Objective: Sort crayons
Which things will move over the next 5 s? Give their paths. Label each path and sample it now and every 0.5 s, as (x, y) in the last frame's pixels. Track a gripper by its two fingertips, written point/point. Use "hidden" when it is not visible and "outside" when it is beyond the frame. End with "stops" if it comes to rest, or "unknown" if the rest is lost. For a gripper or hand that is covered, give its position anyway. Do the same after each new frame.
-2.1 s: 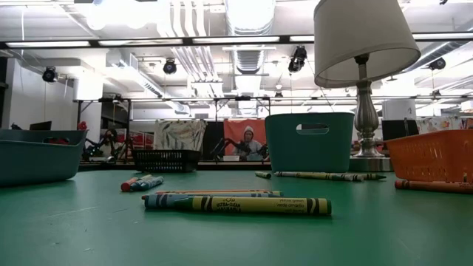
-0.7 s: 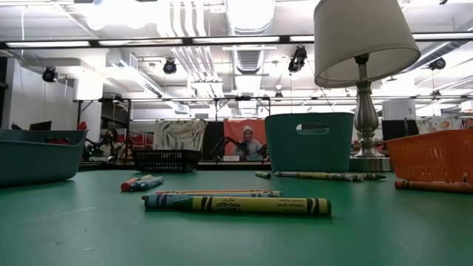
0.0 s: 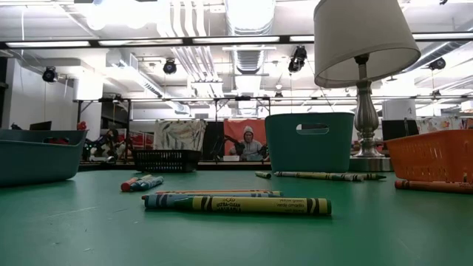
robot's right gripper: outside outside outside outside outside outside (215, 30)/(215, 30) (182, 82)/(182, 82) (176, 122)/(177, 122) (170, 114)/(175, 114) (207, 89)/(208, 90)

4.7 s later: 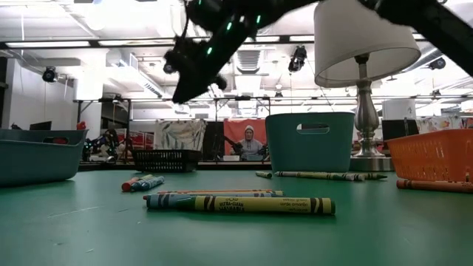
yellow-green crayon: (144, 178) (144, 178) (144, 178) (144, 178) (144, 178) (144, 178) (144, 178) (144, 178) (138, 178) (134, 177) (148, 178)
red-orange crayon: (131, 184) (131, 184) (131, 184) (131, 184) (131, 184) (131, 184) (131, 184) (131, 184) (121, 183) (115, 183) (114, 183)
robot's left gripper: outside outside (162, 30)/(164, 26) (175, 104)/(179, 103) (161, 143)/(166, 143) (145, 161)/(150, 162) (142, 164)/(151, 166) (141, 172)/(154, 176) (149, 173)/(154, 175) (153, 173)/(153, 173) (191, 120)/(191, 120)
robot's right gripper: (176, 100)/(179, 100) (234, 81)/(235, 82) (298, 61)/(298, 62) (312, 54)/(312, 55) (313, 57)/(312, 58) (316, 64)/(315, 65) (316, 64)/(315, 65) (316, 64)/(315, 65) (314, 63)/(314, 64) (312, 61)/(311, 62) (310, 61)/(310, 62)

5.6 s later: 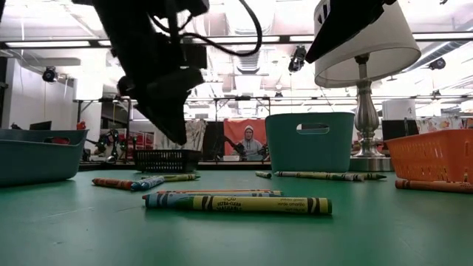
yellow-green crayon: (171, 178) (171, 178) (171, 178) (171, 178) (171, 178) (179, 161) (191, 134) hidden hidden hidden hidden
robot's left gripper: (176, 138)/(181, 140) (186, 146)/(190, 149) (183, 157)/(187, 159) (180, 169)/(184, 172) (181, 175)/(183, 177) (183, 173)/(183, 173) (216, 79)/(216, 79) outside outside outside outside
robot's right gripper: (309, 60)/(308, 61) (301, 53)/(301, 54) (301, 54)/(300, 55) (301, 54)/(300, 55) (300, 54)/(300, 55) (300, 54)/(300, 55) (292, 51)/(291, 52) outside/(244, 2) outside outside outside

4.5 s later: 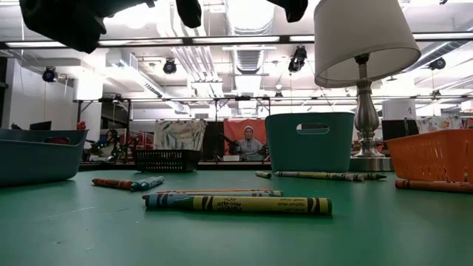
robot's left gripper: outside outside outside outside outside outside outside outside (166, 80)/(166, 78) (118, 133)/(105, 135) (116, 159)/(103, 163)
robot's right gripper: outside outside outside (273, 11)/(273, 12) (464, 110)/(463, 110) (468, 120)/(464, 119) (443, 96)/(440, 98) (445, 122)/(445, 122) (435, 113)/(435, 113) (427, 101)/(427, 101) (427, 101)/(427, 101)

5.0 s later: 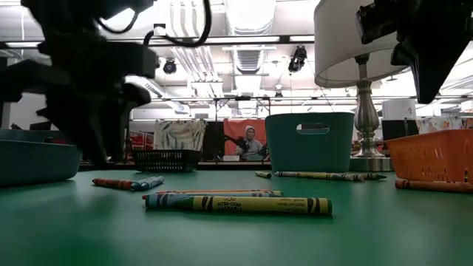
red-orange crayon: (114, 183) (114, 183) (113, 184) (111, 184) (109, 184) (112, 161) (63, 101) (20, 121) hidden hidden hidden
robot's left gripper: (116, 159)/(103, 163) (115, 172)/(102, 177) (115, 181)/(103, 186) (111, 184)/(103, 187) (109, 186)/(101, 189) (100, 176)/(100, 176) (70, 92)/(70, 92) (2, 118)/(2, 118) (5, 124)/outside (74, 99)/(69, 100) (142, 26)/(142, 26)
robot's right gripper: (427, 101)/(427, 101) (426, 101)/(426, 101) (423, 100)/(423, 101) (422, 100)/(421, 100) (420, 100)/(420, 100) (420, 100)/(420, 100) (420, 100)/(420, 100) (418, 100)/(417, 100) (413, 99)/(413, 100) (347, 72)/(347, 72) (284, 77)/(285, 77)

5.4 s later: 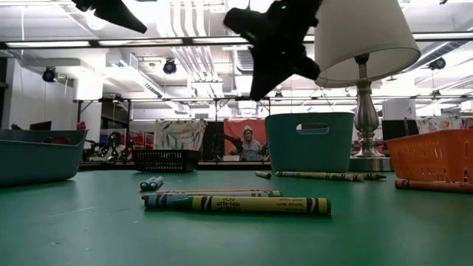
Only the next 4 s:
robot's right gripper: (255, 99)/(255, 99) (261, 136)/(261, 136) (262, 150)/(262, 150) (260, 159)/(268, 158) (254, 154)/(263, 153) (242, 135)/(252, 135) (259, 162)/(269, 160) (261, 175)/(269, 173) (264, 175)/(264, 175)

